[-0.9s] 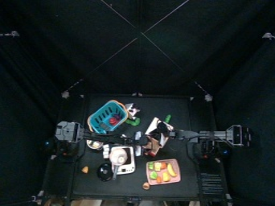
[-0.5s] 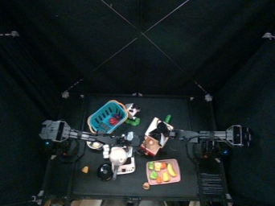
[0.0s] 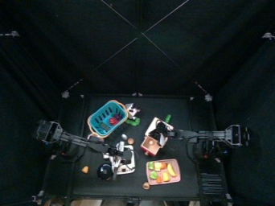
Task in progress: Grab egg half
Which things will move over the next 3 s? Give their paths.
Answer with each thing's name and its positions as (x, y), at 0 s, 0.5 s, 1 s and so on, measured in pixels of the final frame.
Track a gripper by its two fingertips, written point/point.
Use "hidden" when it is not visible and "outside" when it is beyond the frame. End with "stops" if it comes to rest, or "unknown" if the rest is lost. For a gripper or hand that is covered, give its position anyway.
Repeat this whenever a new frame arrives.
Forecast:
robot's left gripper: (130, 154)/(127, 164) (126, 154)/(122, 164) (124, 155)/(120, 165) stops

